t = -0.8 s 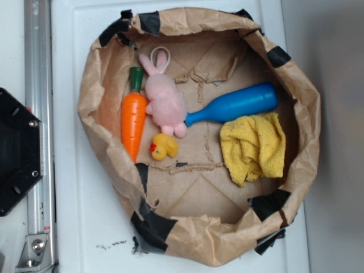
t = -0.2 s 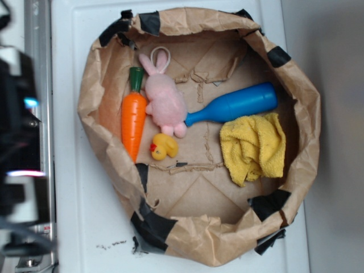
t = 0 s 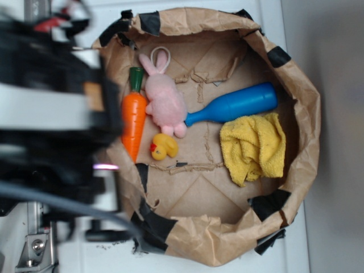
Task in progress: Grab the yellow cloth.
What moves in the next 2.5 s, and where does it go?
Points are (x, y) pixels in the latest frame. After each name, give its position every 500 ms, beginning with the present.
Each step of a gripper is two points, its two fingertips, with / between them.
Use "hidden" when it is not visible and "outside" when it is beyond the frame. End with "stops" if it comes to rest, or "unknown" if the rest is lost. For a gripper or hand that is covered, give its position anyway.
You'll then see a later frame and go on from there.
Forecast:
black robot gripper: (102, 91)/(105, 159) (195, 93)/(198, 157) (248, 96)/(251, 158) (247, 111)/(247, 171) (249, 139)/(247, 159) (253, 125)/(252, 139)

